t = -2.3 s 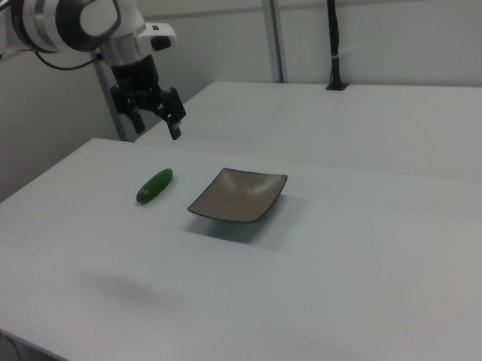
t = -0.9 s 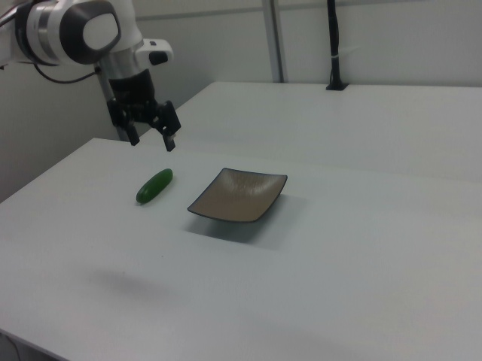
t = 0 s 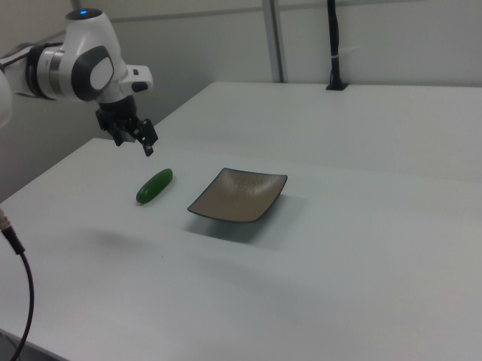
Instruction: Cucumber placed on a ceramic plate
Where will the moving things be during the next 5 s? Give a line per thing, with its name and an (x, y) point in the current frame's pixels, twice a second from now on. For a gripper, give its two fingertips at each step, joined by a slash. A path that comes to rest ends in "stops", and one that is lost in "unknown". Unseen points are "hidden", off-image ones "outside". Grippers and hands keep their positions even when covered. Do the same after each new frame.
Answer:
green cucumber: (154, 186) (154, 186) (154, 186) (154, 186) (154, 186) (154, 186) (154, 186) (147, 172) (138, 153) (128, 134) (148, 132)
gripper: (149, 153)/(122, 144) (149, 149)/(123, 143) (162, 160)/(138, 156) (170, 175)/(147, 172) (168, 180)/(145, 178) (168, 185)/(149, 183) (165, 186)/(154, 185) (164, 181)/(152, 180) (152, 152)/(141, 150) (144, 135)/(132, 132) (144, 129)/(131, 125)

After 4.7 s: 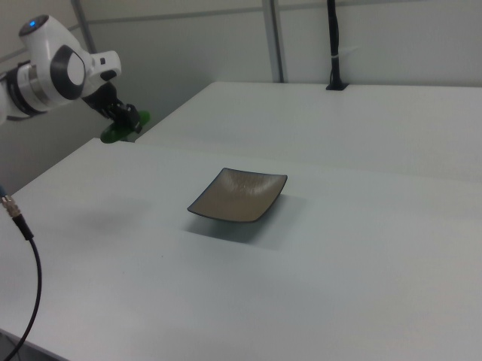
green cucumber: (125, 127) (161, 134) (196, 141) (223, 154) (234, 174) (241, 189) (241, 193) (242, 196) stops
gripper: (139, 130)/(128, 126) (155, 128)/(141, 124) (200, 137)/(185, 134) (242, 160)/(227, 157) (252, 184)/(238, 181) (252, 191)/(238, 188) (255, 193)/(231, 187) (252, 180)/(224, 174) (221, 160)/(191, 154) (191, 149)/(161, 140) (169, 154)/(139, 144)

